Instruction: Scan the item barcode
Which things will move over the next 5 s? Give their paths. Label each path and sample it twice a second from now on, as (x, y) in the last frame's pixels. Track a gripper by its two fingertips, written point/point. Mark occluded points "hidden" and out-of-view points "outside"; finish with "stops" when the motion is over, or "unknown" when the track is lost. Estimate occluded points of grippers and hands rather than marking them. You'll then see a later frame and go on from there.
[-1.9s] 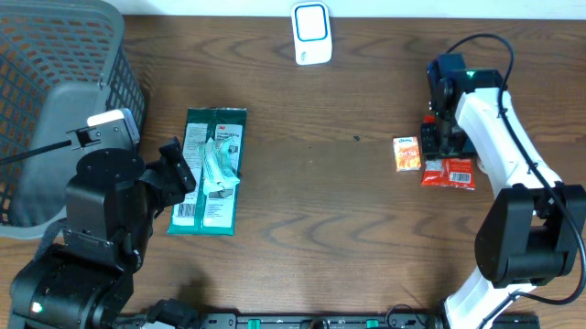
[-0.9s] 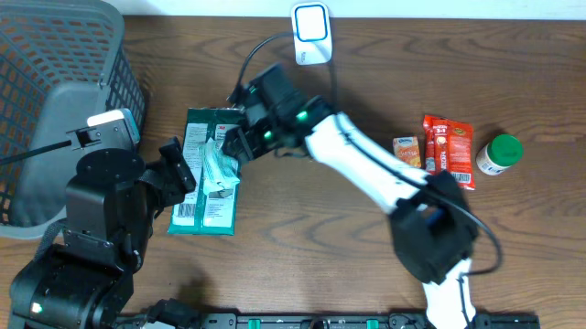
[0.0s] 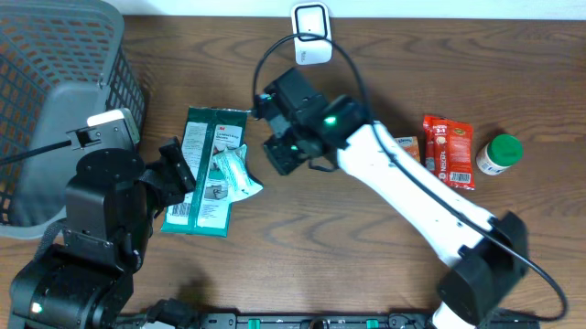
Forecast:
mint green wipes packet: (236, 174) (236, 173) (249, 170) (307, 170) (331, 183) (329, 184) (329, 185) (321, 185) (317, 184) stops
robot's right gripper: (276, 156)/(276, 156) (216, 180)/(248, 154) (256, 177)/(259, 175) (315, 187)/(330, 176) (332, 156)/(332, 156) (333, 188)/(333, 188) (329, 153)/(331, 153) (312, 179)/(343, 171) (324, 172)/(331, 170) (321, 203)/(337, 197) (330, 182)/(356, 157)

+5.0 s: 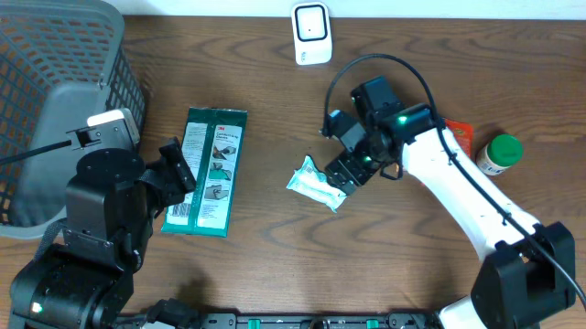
mint green wipes packet: (316, 184) (316, 184) (314, 183) (312, 181) (309, 180) (343, 111) hidden (324, 22) (325, 38) (323, 33) (331, 28)
robot's right gripper: (330, 182)/(356, 157) (328, 197)/(341, 175) (328, 192)/(328, 192) (329, 192)/(330, 191) (326, 187)/(326, 186) (357, 128)/(358, 127) (345, 44)/(346, 43) (333, 19)/(333, 19) (331, 43)/(330, 42) (326, 29)/(326, 29) (341, 30)/(340, 30)

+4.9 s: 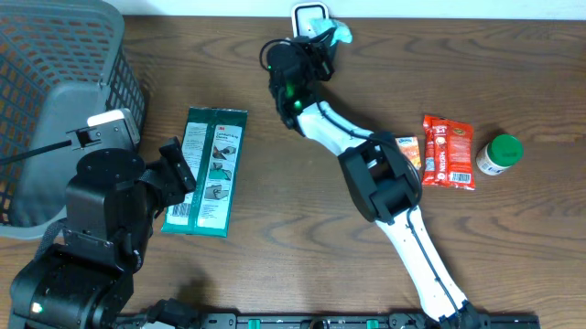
mint green wipes packet: (331, 32) (335, 13) (371, 51) (407, 90) (442, 129) (446, 162) stops
dark green 3M gloves package: (207, 171) (207, 171) (207, 171) (207, 171) (207, 171) (207, 171) (207, 171) (207, 171) (207, 171) (212, 171) (238, 174)
red Nescafe stick sachet: (437, 153) (437, 153) (437, 153) (437, 153) (437, 153) (431, 160) stops
robot's left gripper: (123, 155)/(175, 142) (123, 155)/(175, 142) (123, 155)/(175, 142) (123, 155)/(175, 142) (123, 155)/(175, 142) (123, 155)/(175, 142) (127, 154)/(172, 143) (176, 169)/(178, 169) (180, 156)/(182, 156) (182, 166)/(184, 165) (217, 173)/(218, 172)
robot's right gripper: (336, 32)/(336, 31) (341, 14)/(340, 14) (337, 7)/(337, 7) (395, 70)/(396, 69) (450, 134)/(450, 134) (433, 144)/(480, 147) (373, 127)/(409, 131) (338, 145)/(372, 141) (317, 151)/(350, 145) (317, 149)/(349, 144) (312, 162)/(341, 162)

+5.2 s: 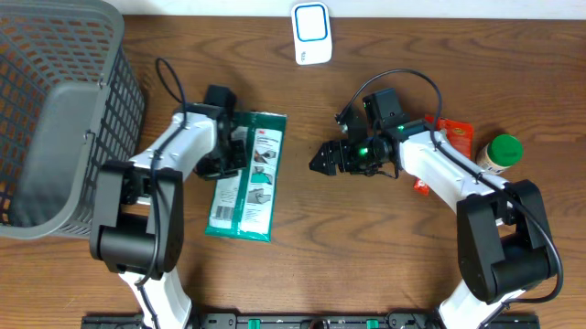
dark green 3M gloves package: (247, 175) (261, 178) (266, 178) (269, 179) (277, 181) (298, 161) (290, 88) (276, 34) (281, 27) (272, 25) (281, 23)
robot's left gripper: (231, 175)/(232, 174) (246, 168)/(248, 168) (230, 172)/(234, 172) (240, 177)/(243, 176) (247, 179)/(252, 179) (203, 144)/(219, 141) (165, 140)/(196, 132) (161, 142)/(201, 131) stops
robot's right gripper: (311, 166)/(336, 167) (292, 183)/(317, 182) (287, 189)/(315, 187) (279, 186)/(302, 187) (275, 192)/(275, 192) (294, 169)/(294, 169) (325, 114)/(325, 114) (308, 56)/(308, 56) (289, 10)/(289, 10) (280, 21)/(280, 21) (283, 29)/(283, 29)

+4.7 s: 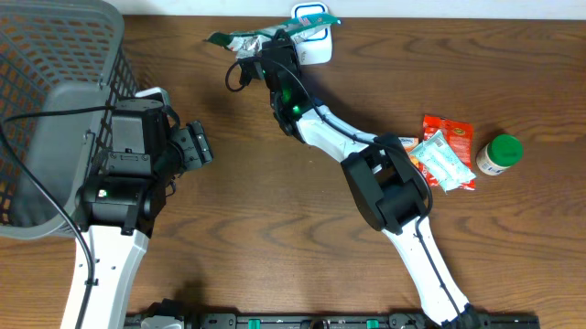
dark green 3M gloves package: (273, 35) (288, 13) hidden (380, 139) (353, 149) (342, 153) stops
robot's right gripper: (281, 34)/(281, 33) (284, 19)/(284, 19) (350, 57)/(350, 56) (367, 151)/(376, 149) (369, 147)/(413, 143) (369, 147)/(413, 143) (372, 141)/(417, 138) (440, 136)/(506, 131) (497, 200)/(569, 206) (461, 174)/(523, 173) (425, 185)/(474, 186)

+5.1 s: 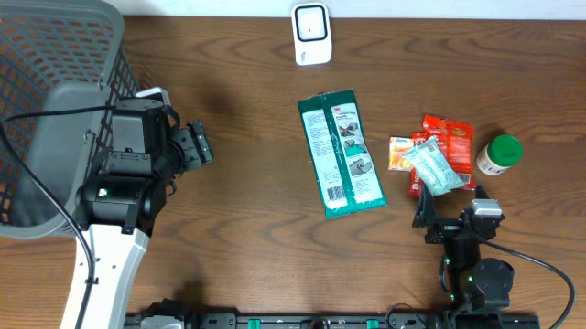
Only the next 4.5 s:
robot's left gripper: (161, 142)/(201, 131) (161, 142)/(201, 131) (136, 147)/(180, 136) (95, 256)/(145, 247) (93, 191)/(142, 189) (143, 175)/(182, 172) (161, 180)/(203, 183) (166, 184)/(207, 189) stops

